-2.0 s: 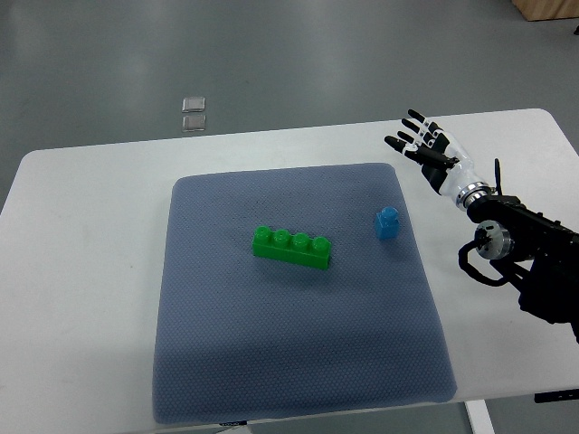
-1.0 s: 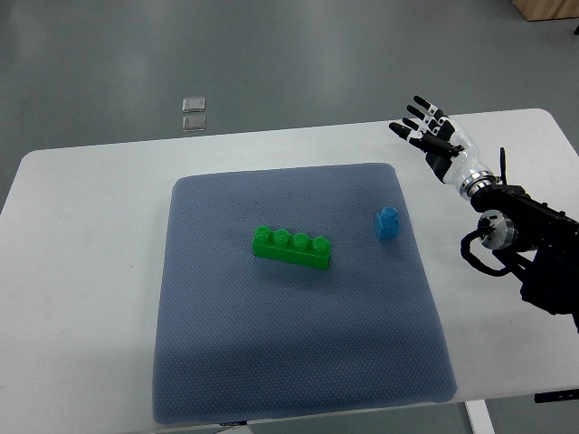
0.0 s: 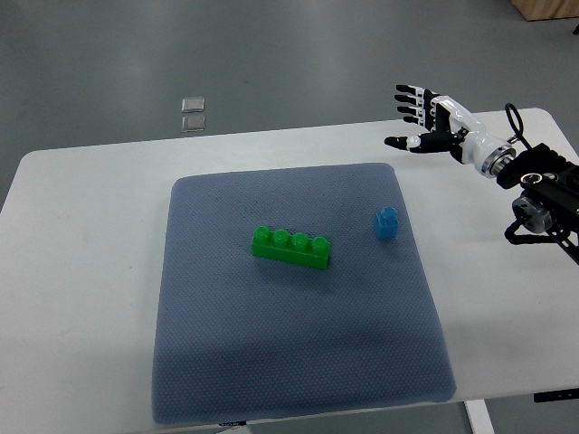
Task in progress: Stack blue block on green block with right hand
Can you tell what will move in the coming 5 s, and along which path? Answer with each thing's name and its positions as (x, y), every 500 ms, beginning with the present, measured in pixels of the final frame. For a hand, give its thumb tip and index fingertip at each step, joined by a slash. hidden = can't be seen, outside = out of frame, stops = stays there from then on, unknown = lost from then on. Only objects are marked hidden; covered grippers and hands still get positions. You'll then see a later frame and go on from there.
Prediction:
small blue block: (387, 223) (387, 223) (387, 223) (387, 223) (387, 223) (386, 223) (385, 222) (386, 221) (385, 215) (372, 197) (337, 172)
right robot hand: (385, 141)/(398, 109) (380, 210)/(349, 153) (394, 232)/(357, 182) (397, 235)/(361, 193) (397, 232)/(365, 198) (396, 229)/(368, 203) (394, 228)/(369, 206) (392, 226)/(371, 210) (390, 220)/(370, 206) (378, 201)/(357, 189) (344, 176)/(321, 166)

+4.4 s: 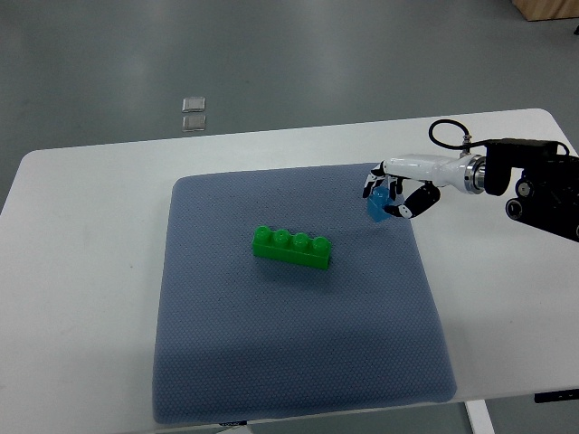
small blue block: (379, 204) (345, 167) (308, 191) (296, 214) (299, 227) (299, 232) (299, 234) (299, 236) (300, 237) (301, 240) (305, 241)
right robot hand: (385, 209)/(365, 196) (351, 172)/(328, 161) (316, 195)/(291, 187) (305, 217)/(279, 211) (308, 230)/(280, 226) (308, 235)/(281, 231) (308, 238)/(282, 234) (308, 240)/(282, 236) (309, 241)/(283, 238) (310, 243)/(285, 241) (313, 244)/(288, 241)

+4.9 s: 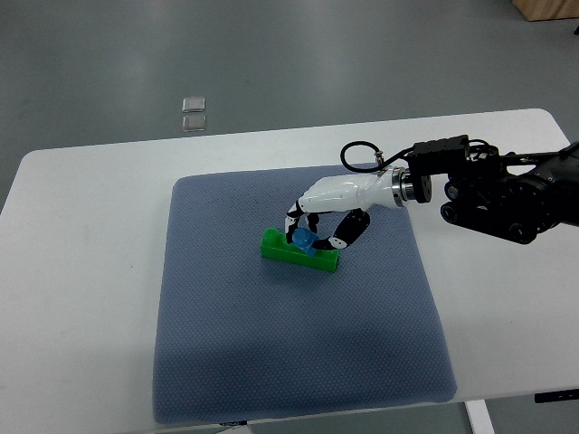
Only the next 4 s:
right robot hand: (314, 244)/(289, 241) (312, 244)/(287, 239) (309, 245)/(286, 238) (307, 247)/(285, 238) (308, 252)/(285, 243) (309, 249)/(286, 240) (315, 232)/(293, 215) (330, 197)/(310, 162) (345, 163)/(327, 109)

